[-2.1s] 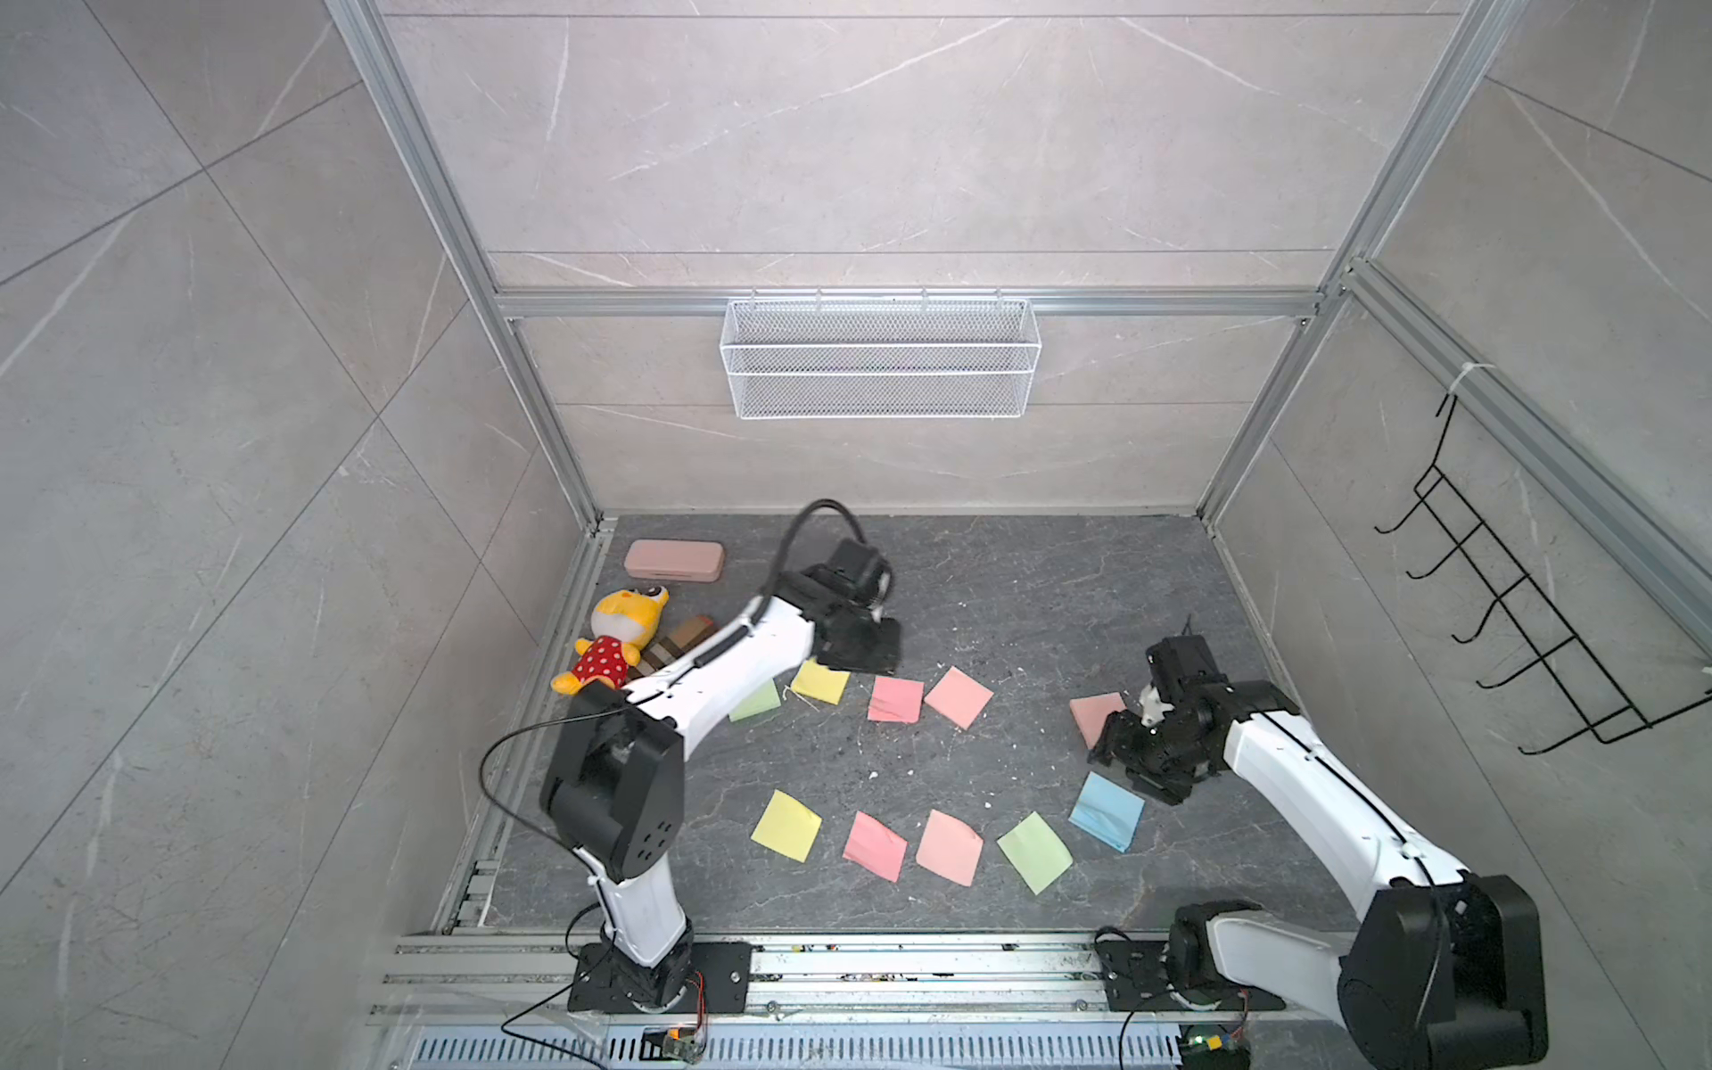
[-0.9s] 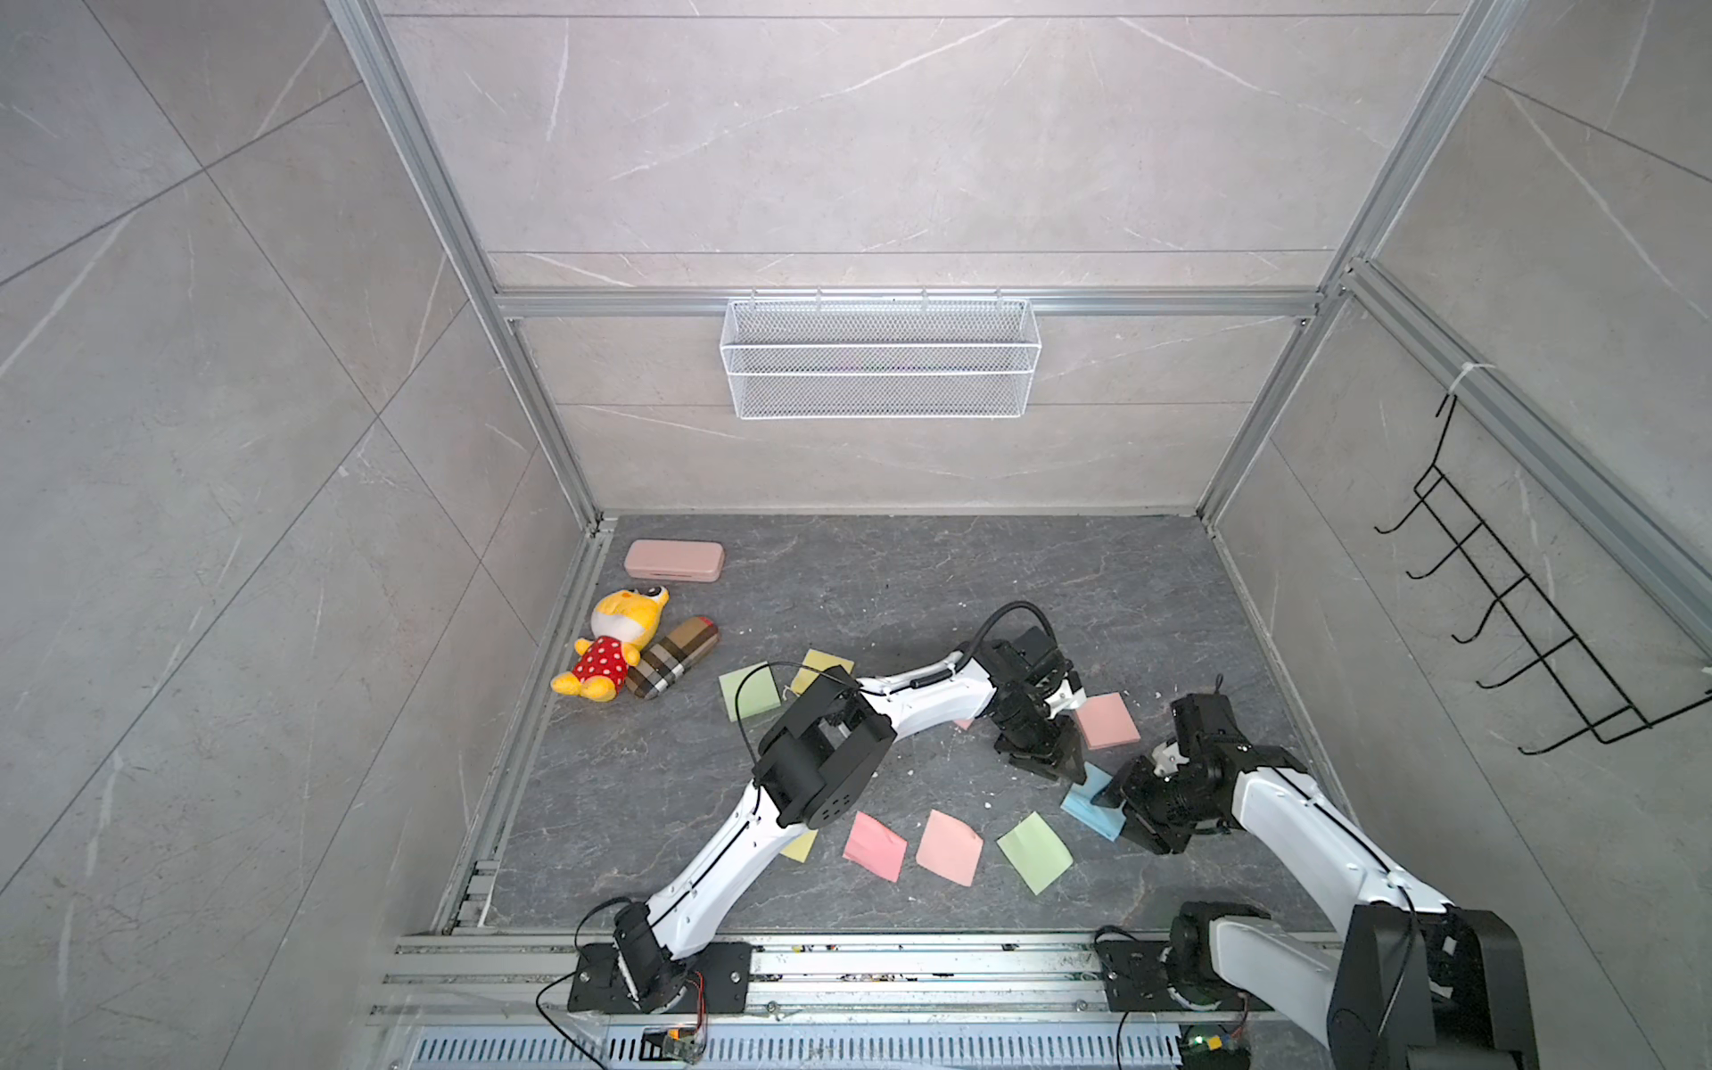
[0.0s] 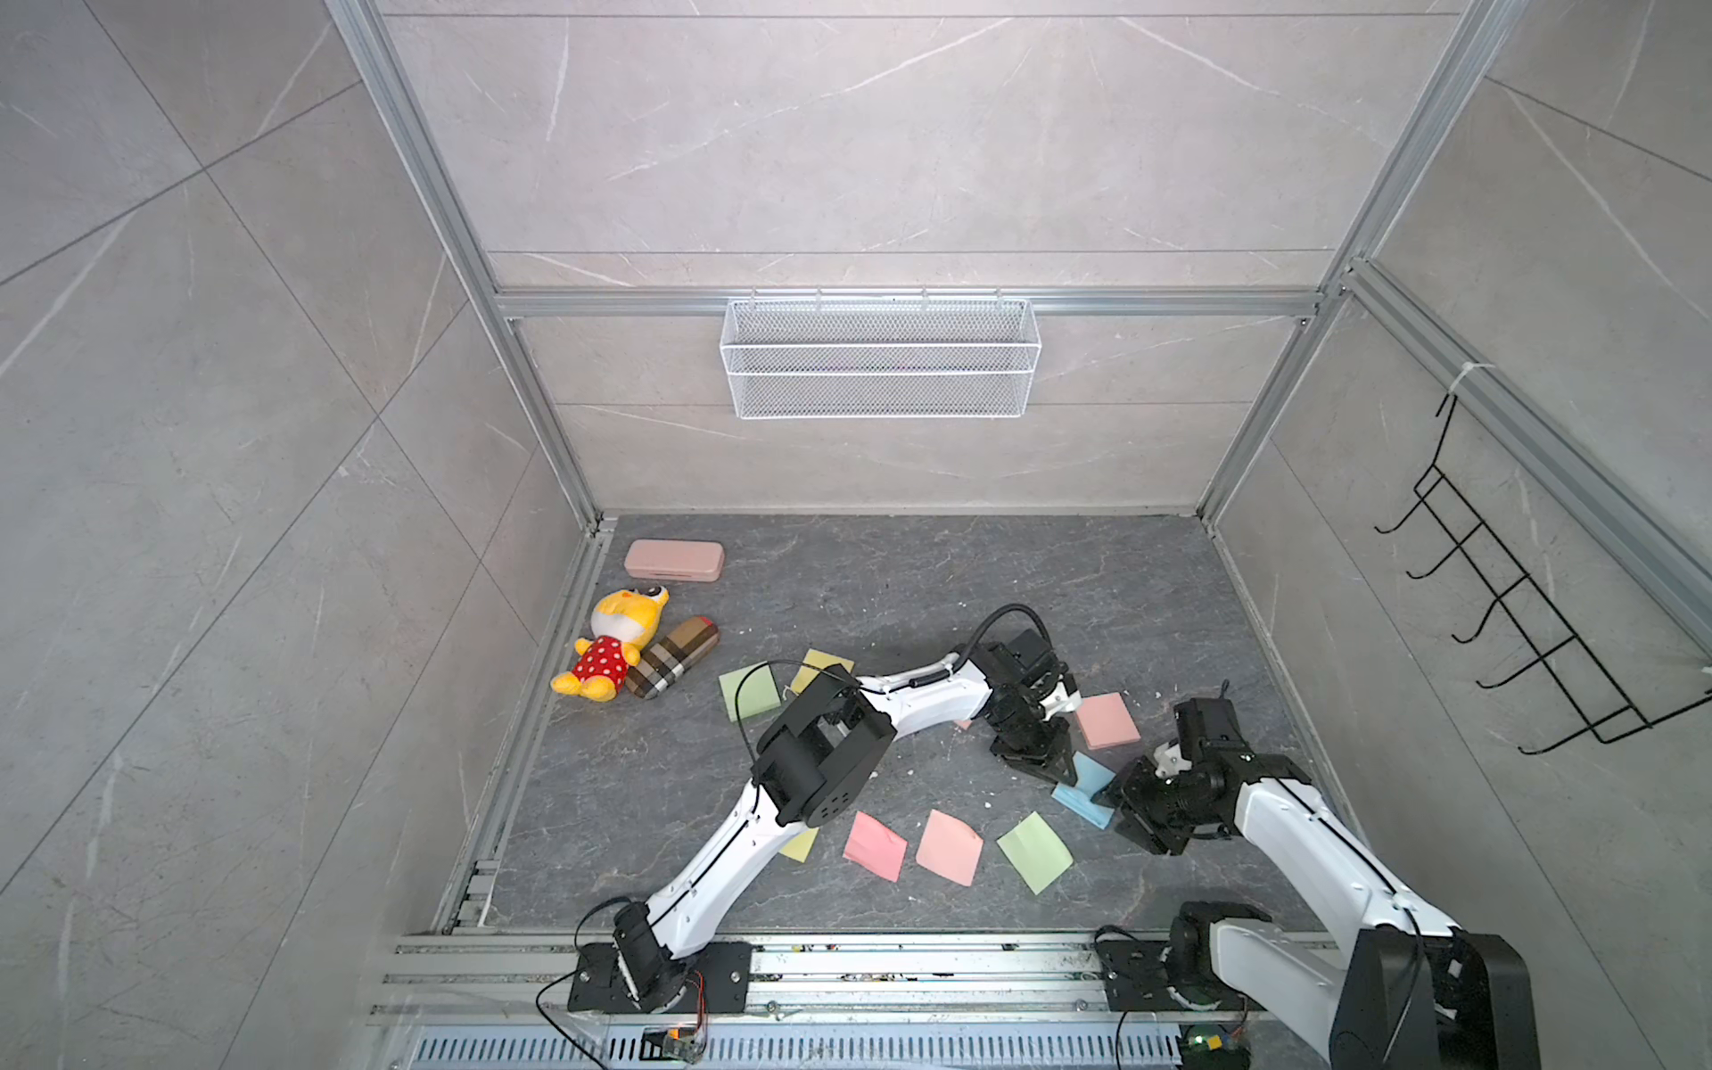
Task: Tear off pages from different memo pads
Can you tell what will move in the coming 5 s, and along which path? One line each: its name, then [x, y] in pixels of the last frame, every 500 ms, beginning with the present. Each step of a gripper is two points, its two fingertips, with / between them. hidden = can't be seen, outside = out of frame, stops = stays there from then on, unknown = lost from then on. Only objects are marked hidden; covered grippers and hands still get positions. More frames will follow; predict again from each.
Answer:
blue memo pad: [1089, 789] [1085, 783] [1069, 754] [1003, 700] [980, 692] [948, 690] [934, 699] [939, 710] [943, 717] [946, 723] [943, 734]
blue memo page: [1089, 789] [1085, 783] [1069, 754] [1003, 700] [980, 692] [948, 690] [934, 699] [939, 710] [943, 717] [946, 723] [943, 734]
robot's left gripper: [1060, 783]/[1075, 785] [1059, 784]/[1069, 785] [1002, 755]/[1025, 752] [994, 689]/[1011, 676] [987, 675]/[990, 672] [922, 661]/[926, 657] [939, 682]/[942, 679] [945, 684]/[948, 681] [944, 692]/[948, 689] [948, 696]/[951, 693] [947, 707]/[950, 703]
robot's right gripper: [1093, 800]/[1116, 827] [1093, 810]/[1101, 820] [1083, 770]/[1085, 773] [1019, 719]/[1020, 722] [1006, 709]/[1012, 720] [960, 689]/[982, 688] [939, 718]/[969, 695] [945, 718]/[965, 701] [947, 712]/[959, 704] [940, 711]/[950, 703] [958, 692]/[973, 683]

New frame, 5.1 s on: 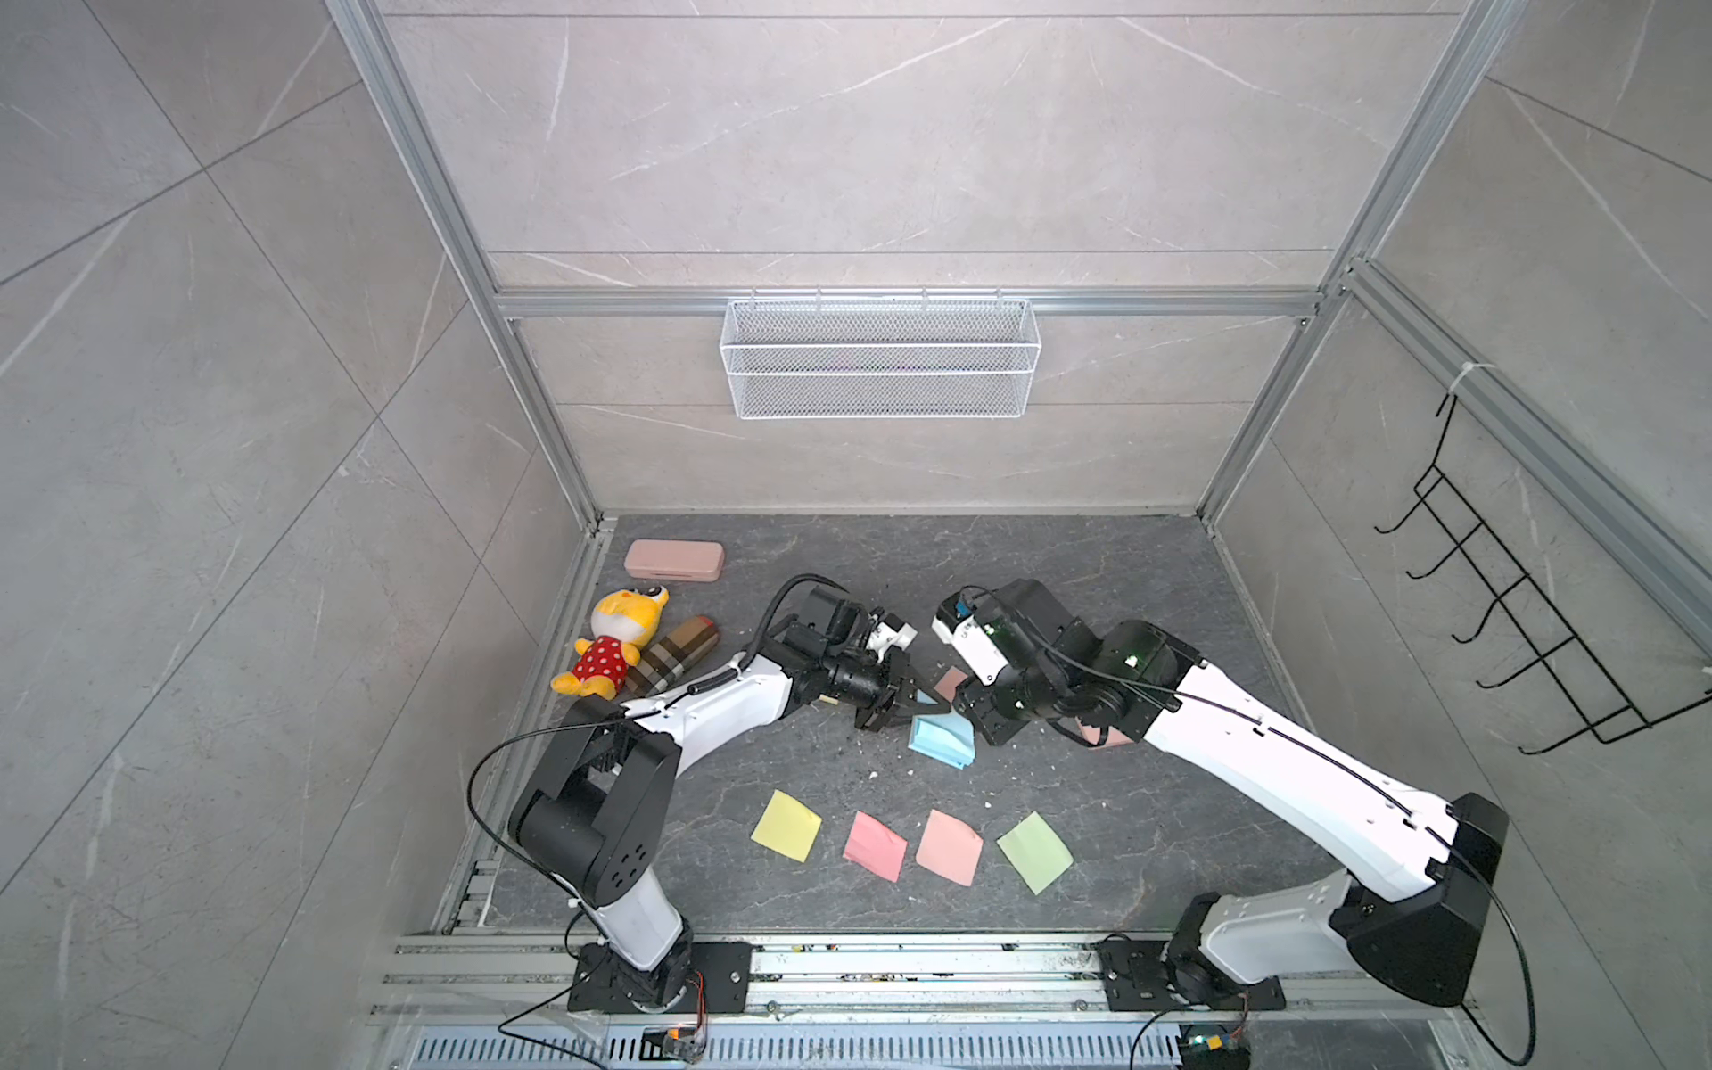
blue memo pad: [942, 738] [939, 741] [937, 743] [938, 746] [939, 748] [939, 751] [939, 754] [938, 746] [934, 726] [939, 698] [942, 683]
blue memo page: [942, 738] [939, 741] [937, 743] [938, 746] [939, 748] [939, 750] [939, 751] [938, 740] [934, 716] [936, 677] [946, 652]
robot's left gripper: [945, 714]/[948, 710] [945, 721]/[949, 716] [945, 721]/[949, 717] [944, 724]/[948, 720] [943, 726]/[946, 722] [943, 732]/[946, 728] [943, 732]/[947, 728] [940, 715]/[947, 705] [910, 701]/[925, 676] [901, 689]/[922, 689] [938, 687]/[944, 689]
robot's right gripper: [956, 707]/[975, 692] [939, 750]/[957, 724] [945, 741]/[961, 716] [949, 731]/[952, 726] [943, 735]/[951, 725] [932, 723]/[944, 711] [937, 736]/[948, 724] [944, 718]/[945, 717] [952, 697]/[953, 695] [950, 662]/[951, 661] [957, 650]/[958, 649]

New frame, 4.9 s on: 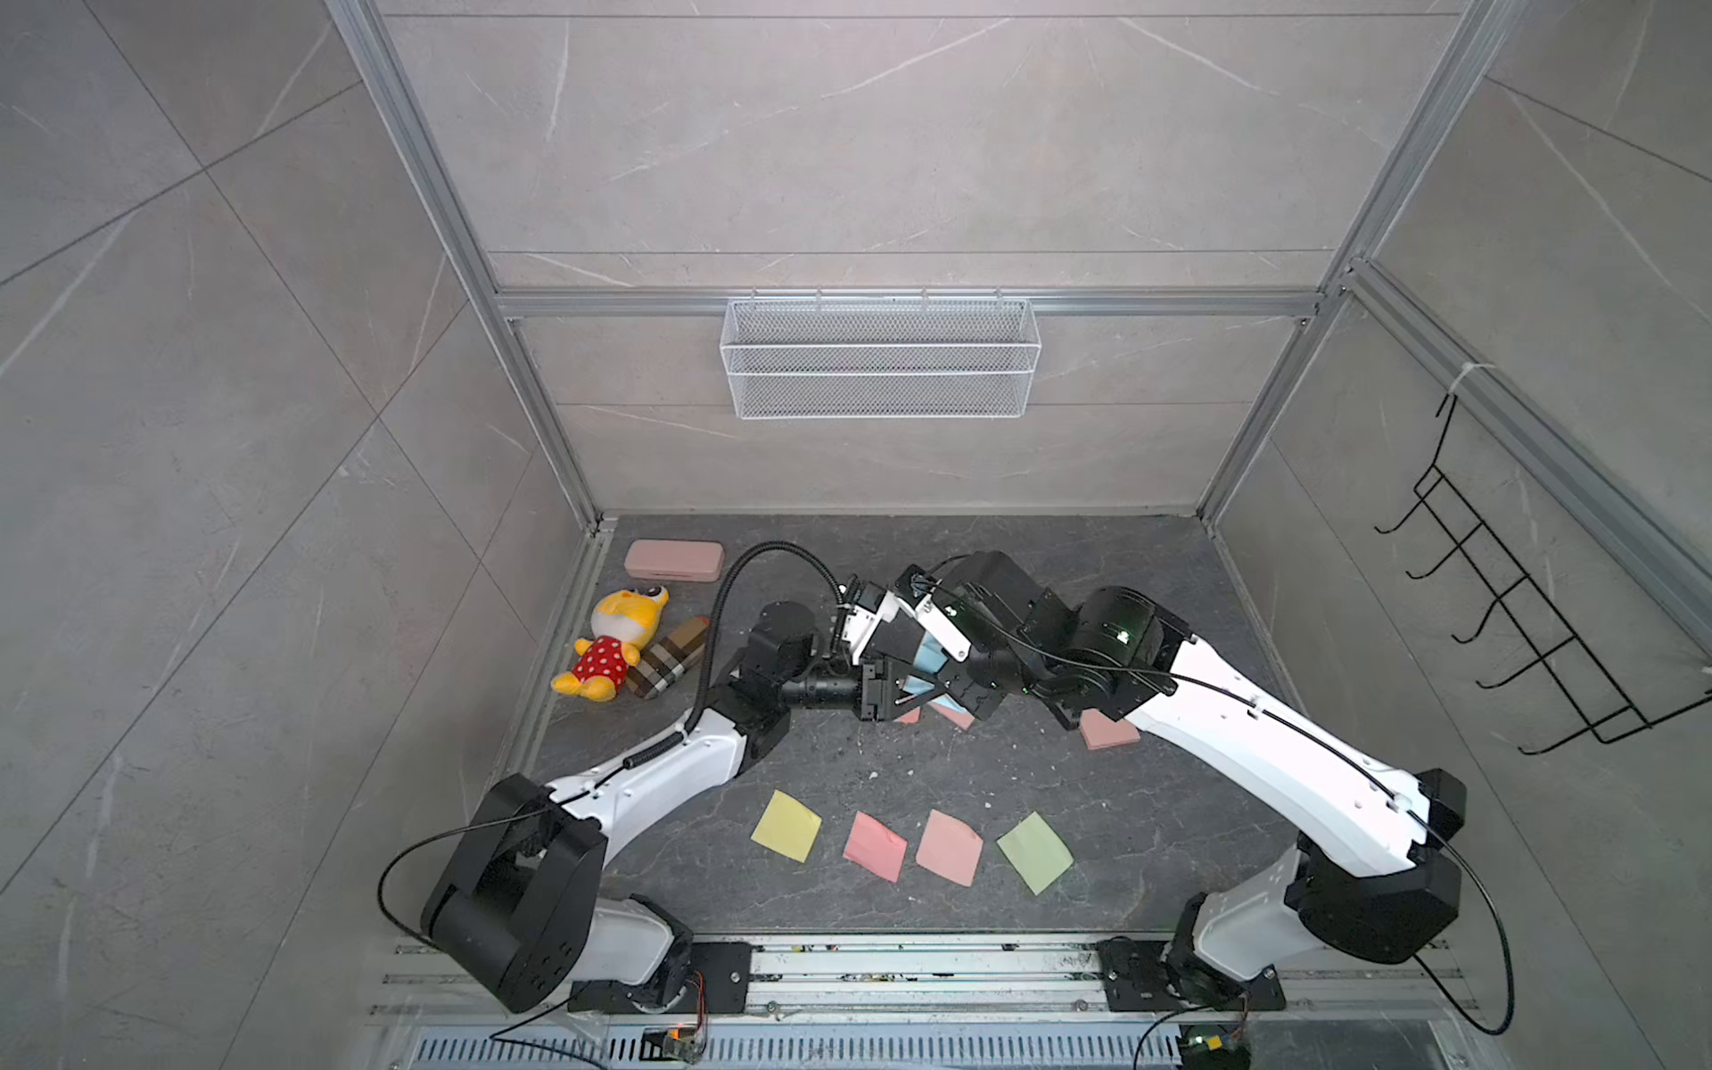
blue memo pad: [942, 685] [944, 677] [918, 657] [914, 637] [910, 639] [909, 639] [909, 639] hidden hidden hidden hidden
blue memo page: [936, 658] [984, 626] [1060, 731] [1049, 775] stops
salmon pink memo pad: [1102, 720] [1102, 720] [1102, 720] [1102, 720] [1102, 720] [1102, 720] [1102, 720] [1041, 685] [1035, 685] [1024, 678] [1012, 671]
robot's left gripper: [931, 679]/[943, 685] [935, 693]/[938, 693] [902, 687]/[906, 685] [911, 658]/[915, 656] [892, 649]/[912, 642] [897, 647]/[933, 646] [1018, 679]/[1052, 684] [1006, 673]/[1037, 676] [1011, 679]/[1031, 681] [1011, 678]/[1023, 679] [998, 686]/[1014, 686]
robot's right gripper: [953, 652]/[954, 651] [1008, 619]/[1010, 618] [1077, 714]/[1078, 713] [1016, 779]/[1039, 775] [1016, 731]/[1053, 729] [1112, 707]/[1151, 731] [1099, 707]/[1135, 740] [1047, 657]/[1083, 679] [1038, 687]/[1063, 705] [1038, 677]/[1050, 687] [1041, 681]/[1042, 682]

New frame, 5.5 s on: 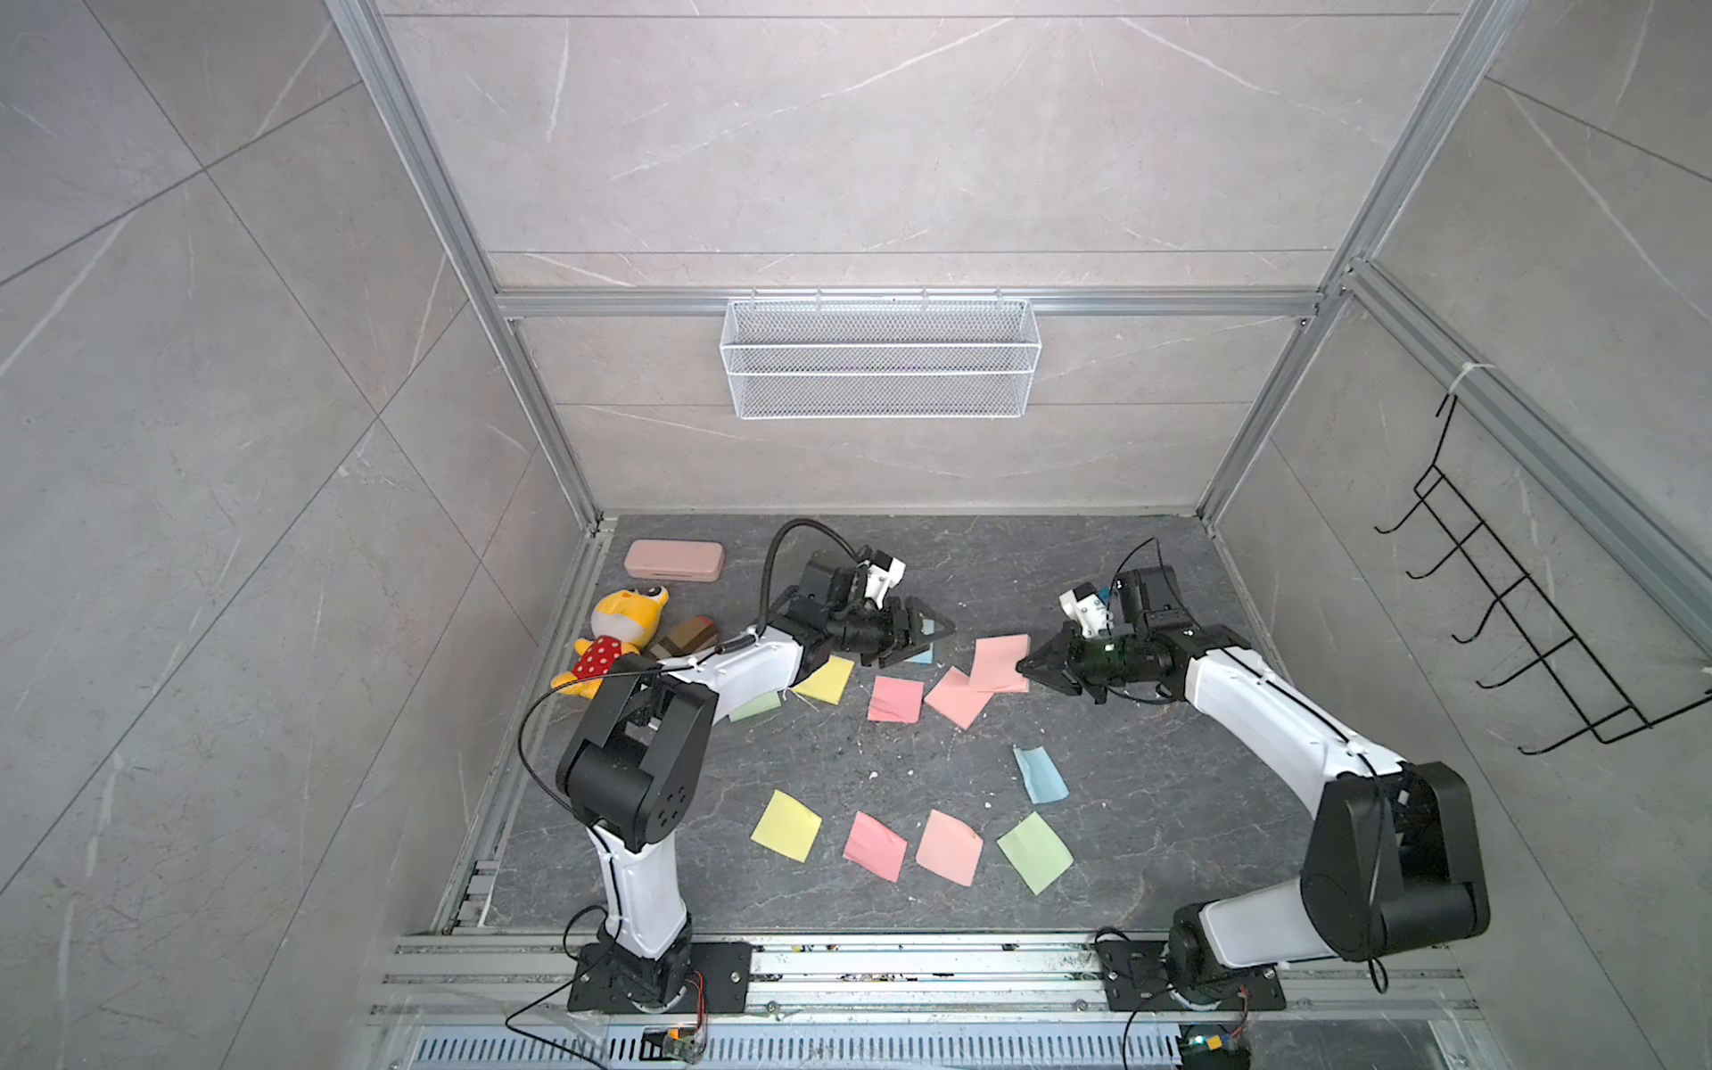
salmon pink memo pad: [1000, 663] [969, 659] [957, 654] [936, 662] [926, 677] [923, 684] [920, 689] [916, 700] stops
robot's left gripper: [933, 646]/[956, 632] [946, 644]/[958, 629] [950, 636]/[957, 625] [940, 641]/[942, 638] [924, 661]/[926, 657] [927, 667]/[930, 664] [926, 663]/[929, 660] [927, 666]/[930, 663] [916, 684]/[920, 681] stops
robot's right gripper: [1019, 669]/[1019, 669] [984, 666]/[984, 667] [981, 662]/[982, 663] [979, 657]/[992, 668] [924, 726]/[961, 700] [925, 715]/[960, 691] [933, 713]/[952, 703] [940, 709]/[947, 707] [902, 722]/[932, 692] stops

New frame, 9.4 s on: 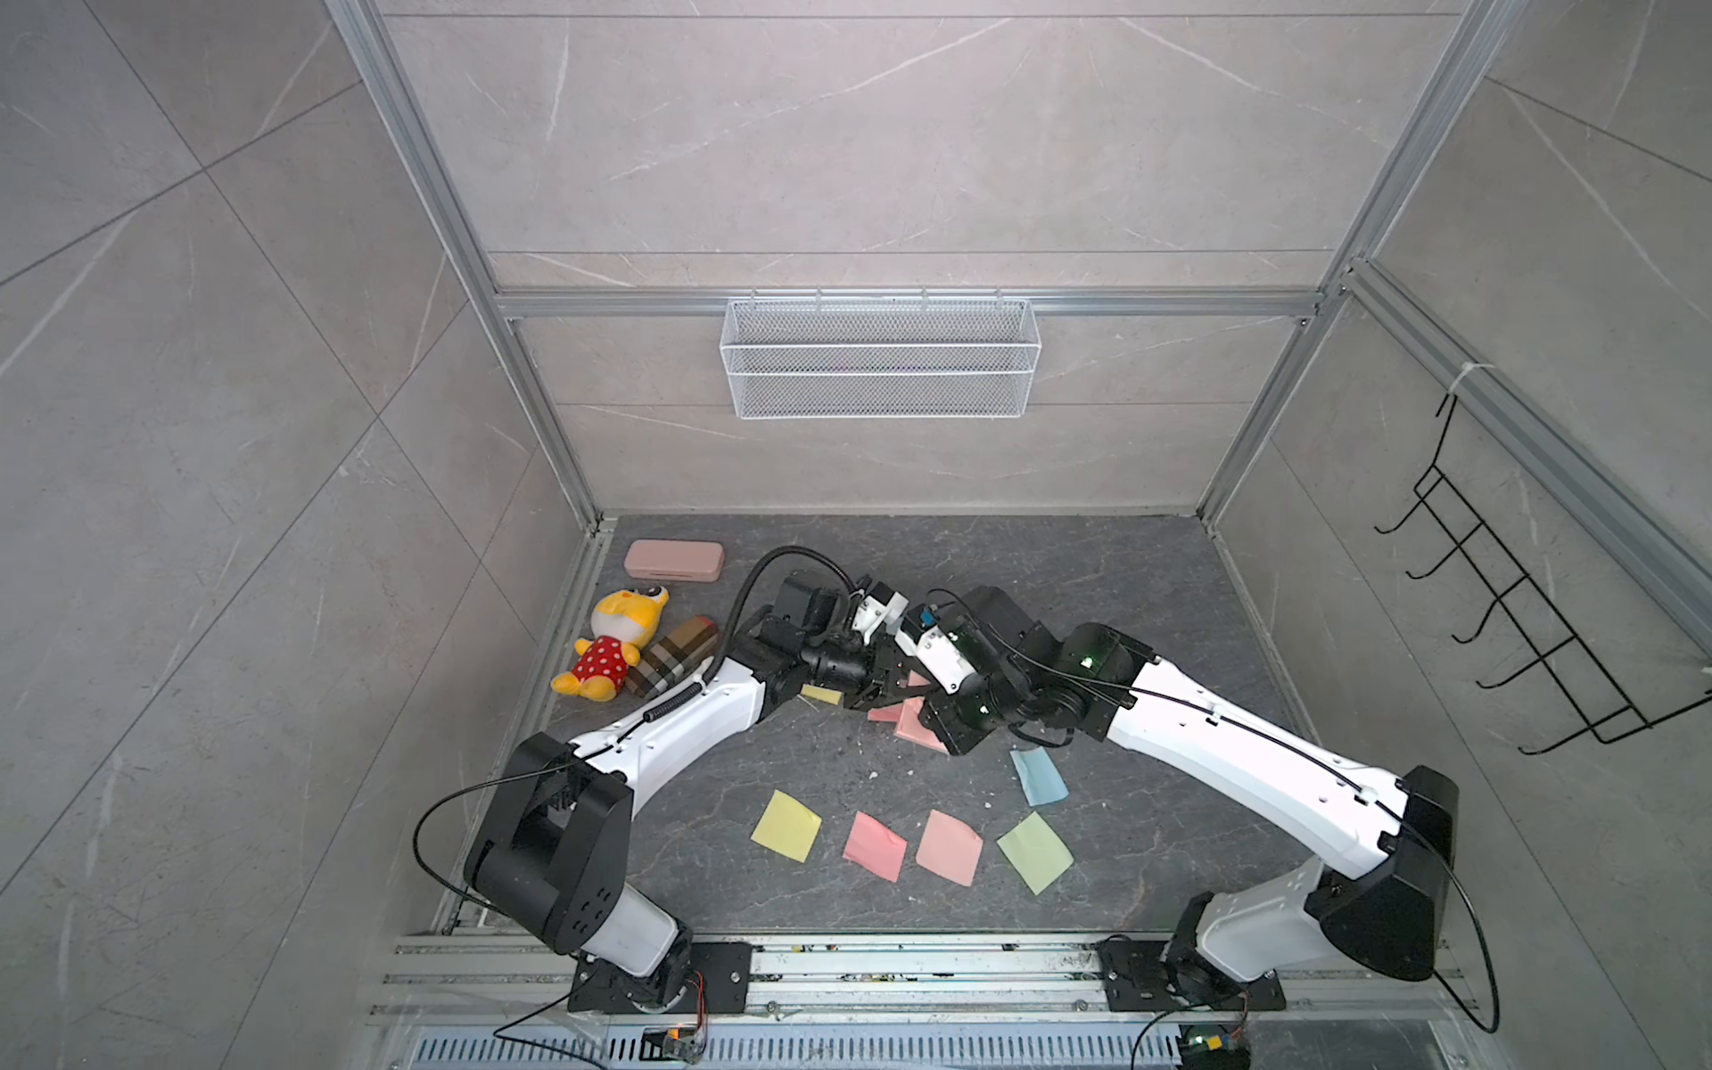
salmon pink memo pad: [926, 722] [928, 728] [926, 728] [926, 728] [924, 725] [921, 719] [912, 704] [911, 689] [915, 685] stops
robot's left gripper: [937, 690]/[940, 688] [934, 693]/[937, 690] [934, 693]/[937, 691] [934, 693]/[937, 691] [935, 690]/[938, 688] [935, 689]/[938, 687] [928, 680]/[942, 671] [883, 660]/[905, 653] [880, 662]/[899, 668] [910, 670]/[912, 671] [911, 672]/[913, 673]
robot's right gripper: [921, 720]/[927, 716] [923, 717]/[942, 706] [912, 727]/[933, 711] [914, 721]/[933, 706] [926, 711]/[932, 706] [927, 720]/[931, 715] [937, 697]/[937, 696] [935, 665]/[936, 664] [932, 647]/[933, 646] [932, 641]/[933, 640] [1003, 584]/[1004, 583]

